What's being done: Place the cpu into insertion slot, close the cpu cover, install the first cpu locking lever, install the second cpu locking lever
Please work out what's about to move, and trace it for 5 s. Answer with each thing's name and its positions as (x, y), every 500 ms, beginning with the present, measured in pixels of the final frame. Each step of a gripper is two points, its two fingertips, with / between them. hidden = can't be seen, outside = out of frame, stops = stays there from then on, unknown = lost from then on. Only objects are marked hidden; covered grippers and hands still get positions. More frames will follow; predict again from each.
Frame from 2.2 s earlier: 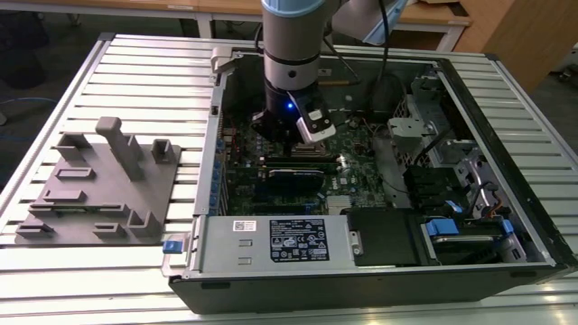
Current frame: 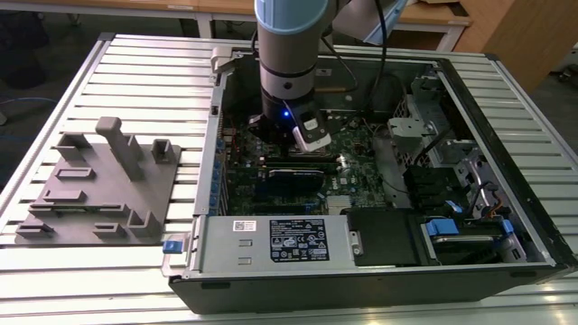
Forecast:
gripper: (285, 156)/(285, 156) (285, 156)/(285, 156) (285, 156)/(285, 156) (285, 155)/(285, 155) (285, 154)/(285, 154) (285, 149)/(285, 149) (286, 142)/(286, 142) (287, 138)/(287, 138) (291, 138)/(291, 138) stops

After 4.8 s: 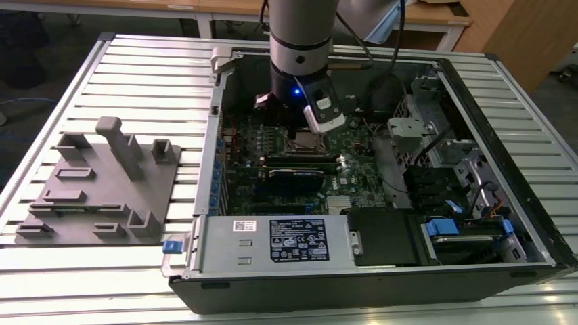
gripper: (293, 140)/(292, 139) (293, 140)/(293, 140) (296, 140)/(296, 140) (297, 140)/(297, 140) (297, 144)/(297, 144) (297, 146)/(297, 146) (296, 148)/(296, 148) (296, 150)/(296, 150) (294, 153)/(294, 153) stops

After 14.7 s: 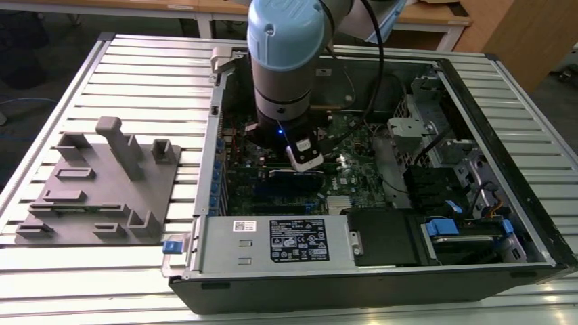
gripper: (282, 159)/(281, 159) (281, 158)/(281, 158) (282, 156)/(282, 156) (282, 153)/(282, 153) (282, 153)/(282, 153) (282, 152)/(282, 152) (282, 152)/(282, 152) stops

